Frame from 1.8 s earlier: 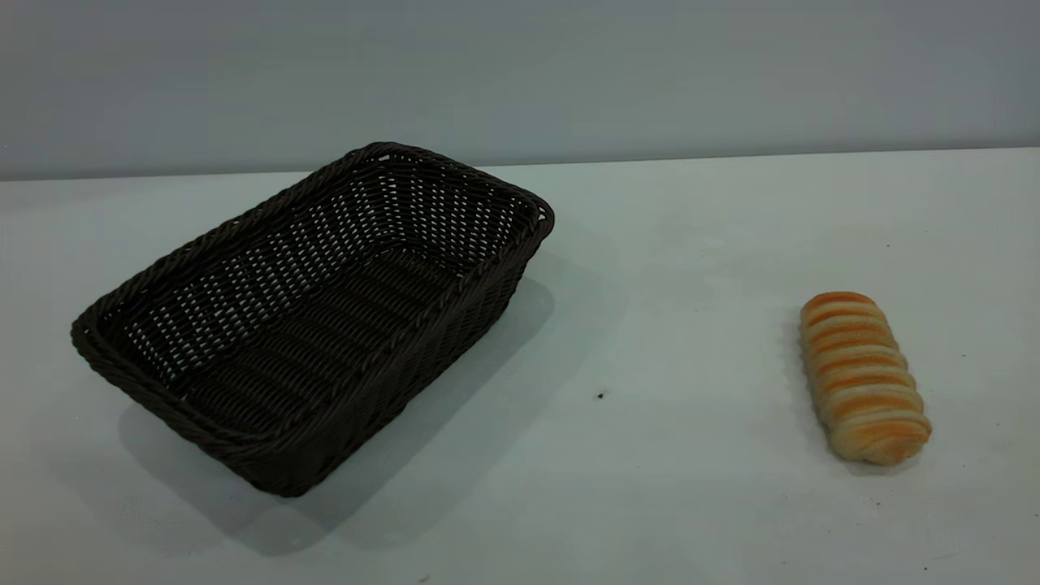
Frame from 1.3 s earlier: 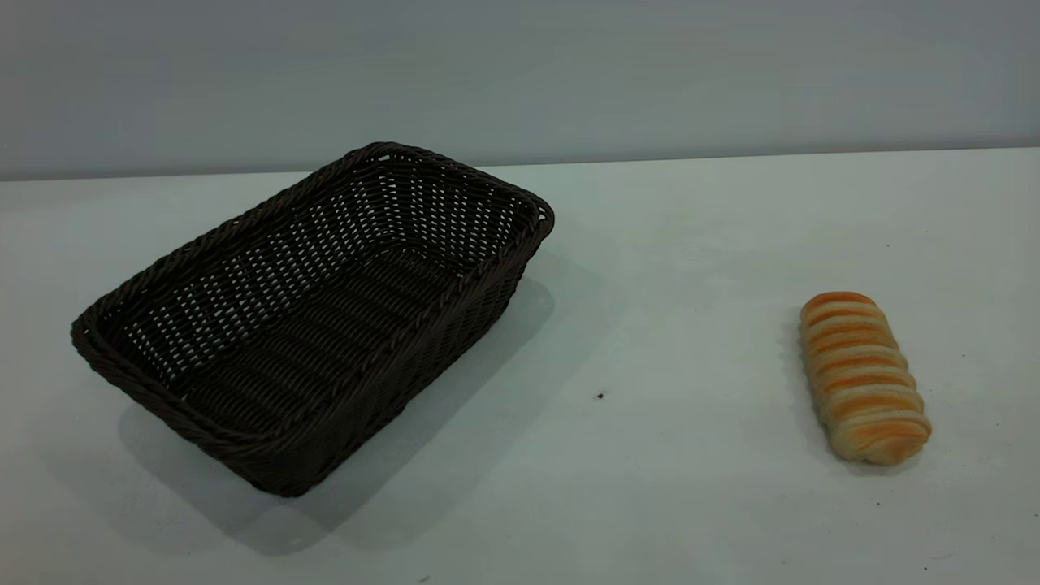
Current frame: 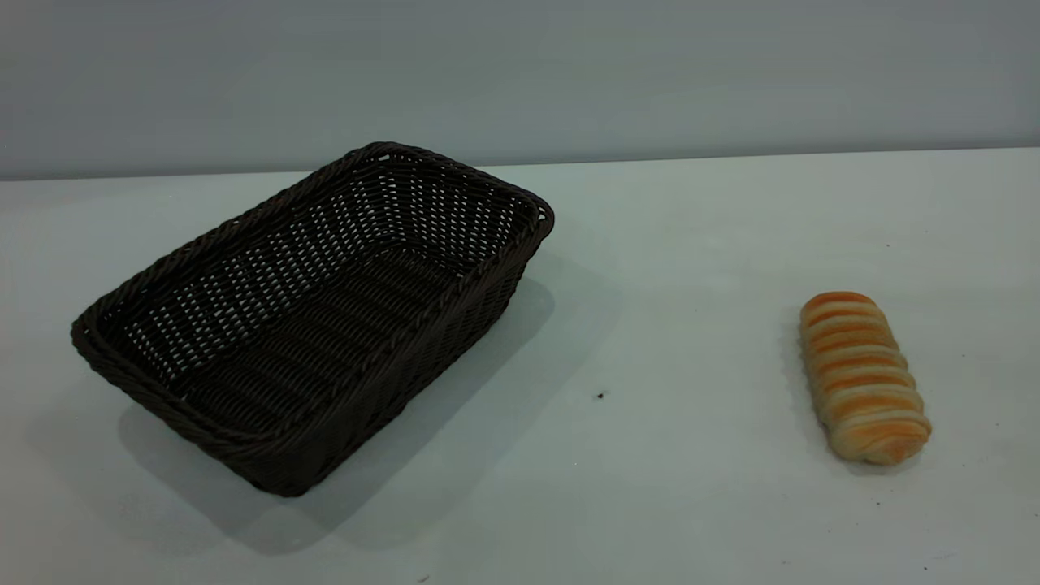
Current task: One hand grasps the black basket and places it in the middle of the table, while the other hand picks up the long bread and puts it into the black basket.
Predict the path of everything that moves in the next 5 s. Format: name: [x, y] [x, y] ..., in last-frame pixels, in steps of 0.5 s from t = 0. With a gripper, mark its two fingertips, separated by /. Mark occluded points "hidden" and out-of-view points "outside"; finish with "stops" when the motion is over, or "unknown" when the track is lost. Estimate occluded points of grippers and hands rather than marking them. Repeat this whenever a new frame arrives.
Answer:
black wicker basket: [314, 317] [314, 317] [314, 317] [314, 317] [314, 317] [314, 317] [314, 317] [315, 316] [341, 303] [399, 286] [453, 307]
robot's left gripper: outside outside outside outside/[49, 296] [20, 355]/[86, 315] [32, 358]/[103, 309] [50, 384]/[119, 337] [84, 366]/[113, 345] [103, 312]/[128, 300] [184, 227]/[209, 224] [256, 252]/[279, 253]

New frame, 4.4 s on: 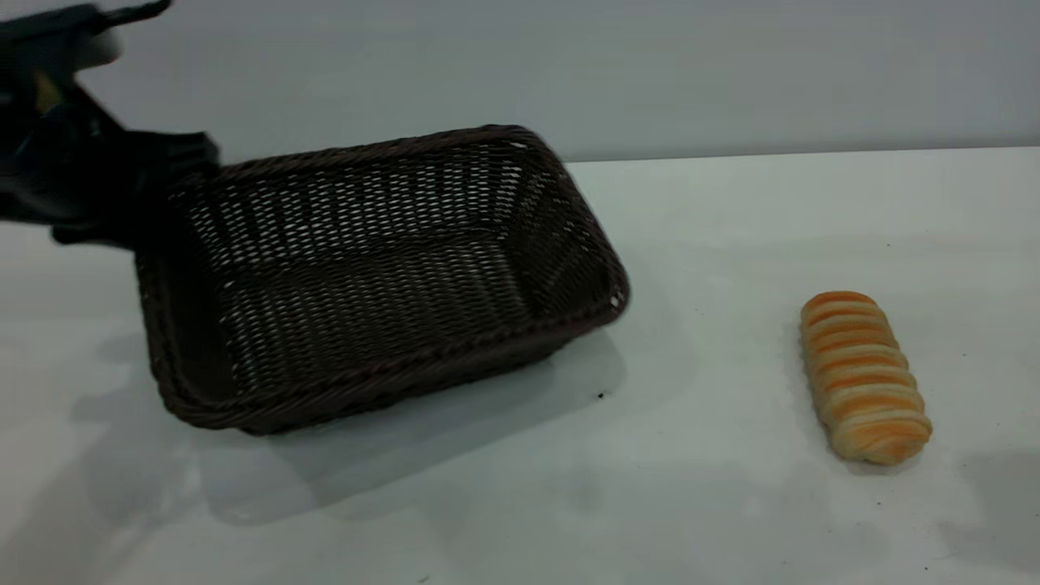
black wicker basket: [382, 281] [442, 300] [479, 322] stops
long striped bread: [865, 379] [865, 379] [865, 379] [865, 379] [865, 379] [865, 379] [865, 379] [865, 379] [863, 381] [864, 353] [858, 174]
robot's left gripper: [157, 240]/[182, 235] [228, 237]/[253, 238] [298, 251]/[320, 254] [276, 248]/[325, 252] [274, 180]/[346, 177] outside outside outside outside outside outside
robot's right gripper: outside outside outside outside outside outside [949, 415]/[1010, 413] [892, 351]/[946, 347] [867, 420]/[917, 414] [886, 400]/[892, 399] [911, 180]/[916, 179]

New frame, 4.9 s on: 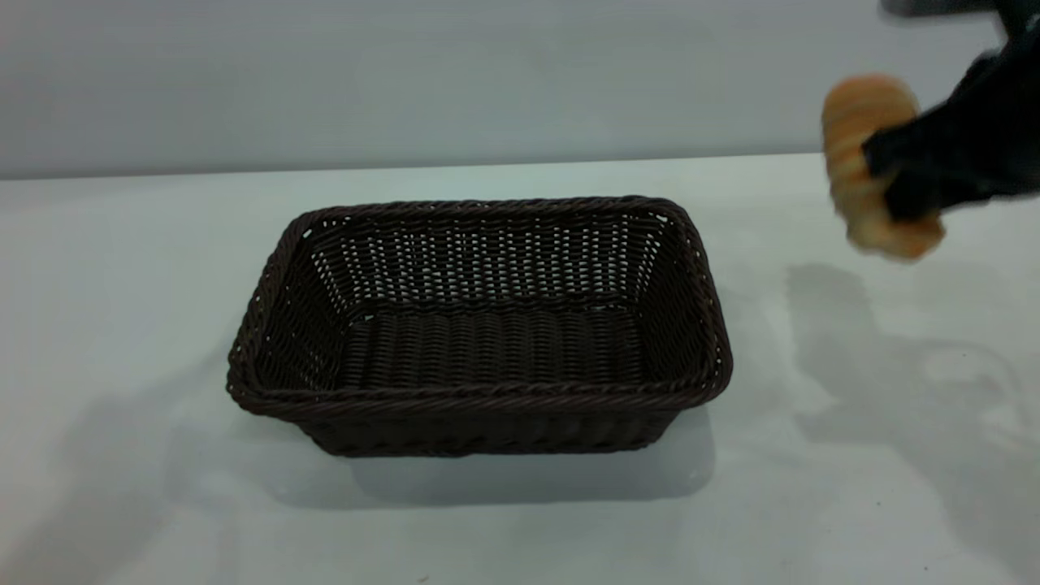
long striped bread: [879, 167] [747, 210] [633, 253] [615, 300] [604, 328] [588, 333] [567, 345] stops
robot's right gripper: [904, 206]/[909, 205] [815, 140]/[820, 138] [663, 294]/[668, 292] [570, 253]/[583, 249] [539, 233]/[601, 211] outside outside outside outside outside outside

